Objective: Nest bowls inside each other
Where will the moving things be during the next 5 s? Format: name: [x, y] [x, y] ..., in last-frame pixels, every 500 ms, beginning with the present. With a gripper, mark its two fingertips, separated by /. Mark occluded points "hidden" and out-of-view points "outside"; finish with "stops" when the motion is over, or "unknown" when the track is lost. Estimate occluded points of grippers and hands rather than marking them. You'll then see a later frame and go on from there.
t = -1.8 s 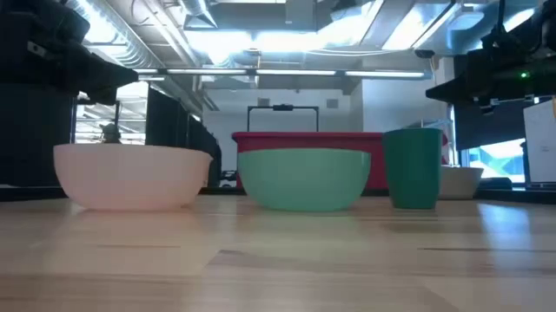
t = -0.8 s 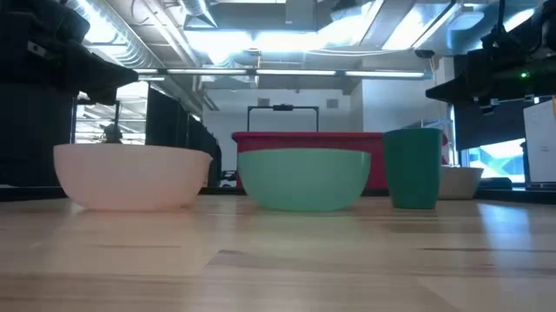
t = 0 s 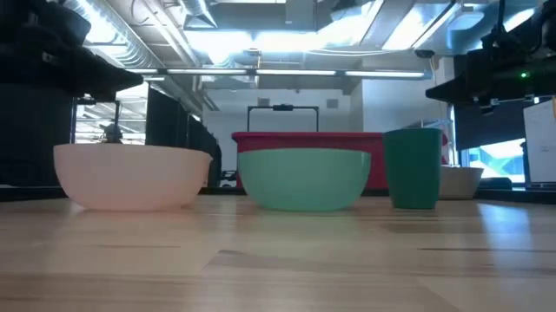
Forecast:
right gripper: [426, 92]/[427, 96] [424, 90]/[425, 95] [428, 62]/[428, 66] [436, 43]/[435, 48] [437, 43]/[436, 48] [436, 47]/[435, 52] [434, 51]/[434, 56] [444, 43]/[444, 48] [453, 35]/[453, 41] outside outside

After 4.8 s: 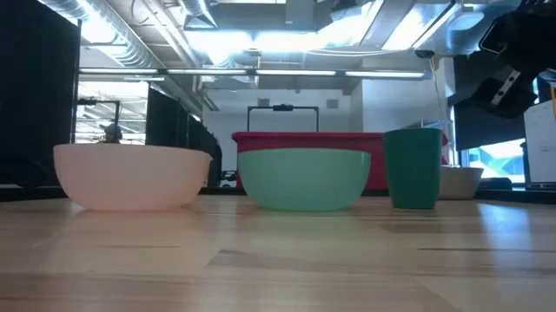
large light green bowl: [303, 179] [303, 179] [303, 179] [303, 179] [303, 179] [303, 179] [303, 179] [302, 179] [296, 179] [292, 179] [292, 179]
small green bowl: hidden hidden hidden hidden hidden [163, 21] [222, 56] [272, 91] [284, 124] [292, 153] [290, 162]
left gripper: outside outside outside outside outside outside outside [252, 72]/[246, 78] [252, 114]/[244, 120] [254, 144]/[246, 149] [266, 125]/[260, 131]

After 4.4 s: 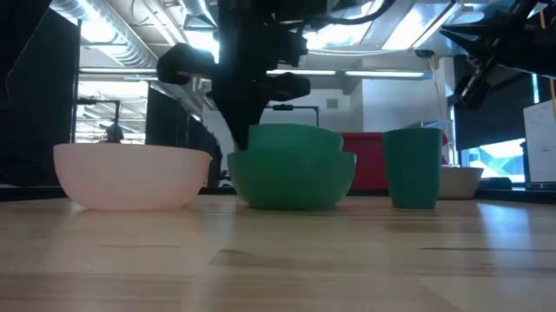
small green bowl: [293, 151] [291, 160] [289, 169] stops
left gripper: [252, 147]/[243, 153] [263, 128]/[257, 134] [275, 110]/[271, 116] outside [130, 0]/[139, 31] [118, 0]/[127, 33] [98, 0]/[108, 36] [105, 20]/[104, 60] [113, 27]/[106, 67] [122, 34]/[111, 71] [126, 39]/[113, 74]
right gripper: [442, 26]/[439, 31] [446, 22]/[443, 28] [450, 19]/[447, 24] outside outside outside [308, 39]/[311, 62] [300, 92]/[310, 107] [306, 134]/[313, 143] [312, 156]/[319, 163] [318, 166]/[324, 172]

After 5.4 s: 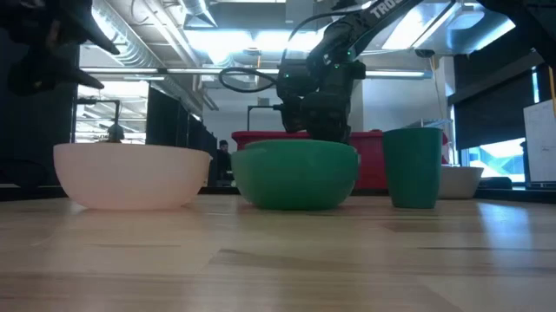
pink bowl: [132, 177] [132, 177] [132, 177] [132, 177] [132, 177] [151, 177] [192, 177] [201, 178] stops
large light green bowl: [295, 178] [316, 163] [319, 123] [315, 71] [301, 22] [294, 4] [293, 2] [284, 9] [236, 32] [213, 77] [205, 113]
small green bowl: [300, 167] [316, 154] [318, 115] [315, 64] [301, 17] [294, 2] [293, 0] [285, 4] [239, 26] [217, 70] [211, 104]
left gripper: [119, 54]/[104, 88] outside outside outside [39, 160]/[35, 165] [75, 157]/[69, 162] [153, 142]/[147, 147] [139, 79]/[135, 84] [95, 56]/[78, 52] [66, 50]/[38, 40] [50, 46]/[16, 34]
right gripper: [321, 166]/[326, 172] [319, 154]/[324, 159] [317, 123]/[323, 128] [316, 80]/[322, 86] [308, 44]/[313, 49] [304, 27]/[309, 33] [303, 22]/[308, 28] [302, 25]/[306, 30] [270, 54]/[274, 60] [253, 89]/[257, 95] [246, 113]/[251, 120]

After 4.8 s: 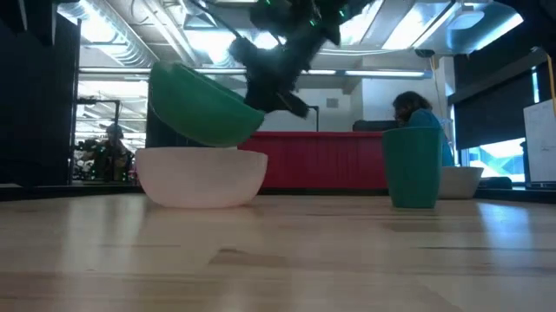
pink bowl: [201, 178] [202, 178] [204, 178] [208, 178] [215, 178] [218, 178] [213, 177] [208, 177] stops
large light green bowl: [204, 107] [207, 122] [209, 138] [212, 158] [215, 167] [219, 161] [213, 160] [208, 161] stops
small green bowl: [209, 99] [212, 113] [215, 127] [218, 144] [221, 154] [226, 150] [220, 149] [215, 150] stops
left gripper: [50, 47]/[17, 35] [49, 44]/[14, 32] [47, 42]/[10, 30] [45, 40]/[7, 28] [45, 40]/[7, 28] [45, 40]/[7, 28] [50, 39]/[12, 27] [66, 38]/[33, 30] [101, 41]/[77, 46] [136, 44]/[122, 62] [163, 65]/[153, 86]
right gripper: [246, 110]/[250, 117] [247, 118]/[251, 125] [248, 127]/[252, 132] [246, 135]/[255, 139] [245, 138]/[258, 140] [256, 147]/[268, 149] [245, 137]/[260, 140] [253, 111]/[268, 121] [314, 74]/[326, 90] [375, 37]/[385, 59] [412, 15]/[420, 40]

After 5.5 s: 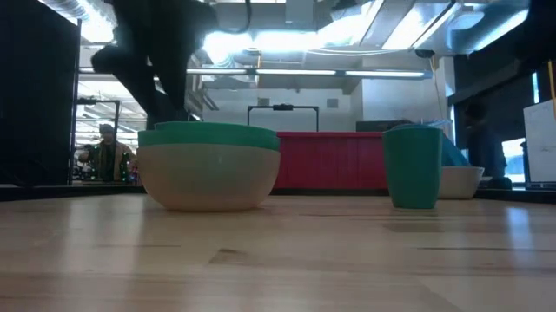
pink bowl: [208, 177] [208, 177] [208, 177] [208, 177] [208, 177] [211, 177] [203, 176] [195, 175] [190, 175] stops
large light green bowl: [208, 161] [208, 161] [208, 161] [208, 161] [208, 161] [211, 159] [204, 157] [196, 156] [192, 153] stops
small green bowl: [215, 150] [215, 150] [215, 150] [215, 150] [215, 150] [206, 151] [197, 148] [189, 146] [185, 145] [181, 143] [181, 143]
left gripper: [179, 111]/[165, 124] [186, 126]/[165, 131] [170, 137]/[155, 139] [180, 146]/[162, 148] [177, 168]/[157, 170] [181, 183]/[165, 183] [178, 179]/[163, 180] [174, 176]/[160, 177] [172, 173]/[158, 175] stops
right gripper: outside outside outside outside outside outside outside [478, 113]/[486, 116] [441, 130]/[450, 131] [426, 153]/[435, 156] [423, 158]/[434, 160]

